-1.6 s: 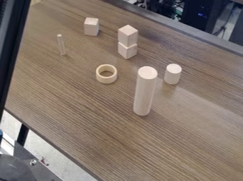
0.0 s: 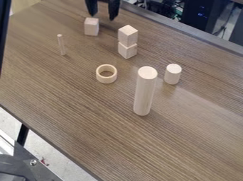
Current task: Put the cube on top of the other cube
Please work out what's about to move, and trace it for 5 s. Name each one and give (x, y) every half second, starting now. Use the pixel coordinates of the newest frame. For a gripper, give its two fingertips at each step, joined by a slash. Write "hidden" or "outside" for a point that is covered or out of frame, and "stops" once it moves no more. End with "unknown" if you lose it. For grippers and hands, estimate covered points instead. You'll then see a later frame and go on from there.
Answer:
wooden cube: (92, 26) (92, 26) (92, 28) (90, 27) (81, 19) (79, 9) (87, 4) (109, 2) (118, 10) (124, 21) (128, 23)
black robot gripper: (92, 15)/(112, 20) (87, 23)/(107, 28) (86, 23)/(103, 27) (85, 20)/(98, 24) (76, 12)/(88, 15) (74, 1)/(86, 4) (84, 0)/(95, 1) (107, 0)/(118, 1) (116, 4)/(126, 8) (123, 13)/(132, 19) (127, 14)/(137, 21)

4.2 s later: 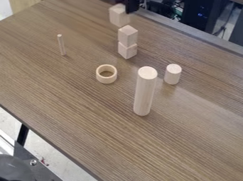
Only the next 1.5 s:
wooden cube: (120, 15) (126, 23) (129, 23) (128, 23)
black robot gripper: (118, 8)/(128, 14) (125, 14)/(134, 21) (128, 14)/(138, 21) (125, 17)/(139, 26)

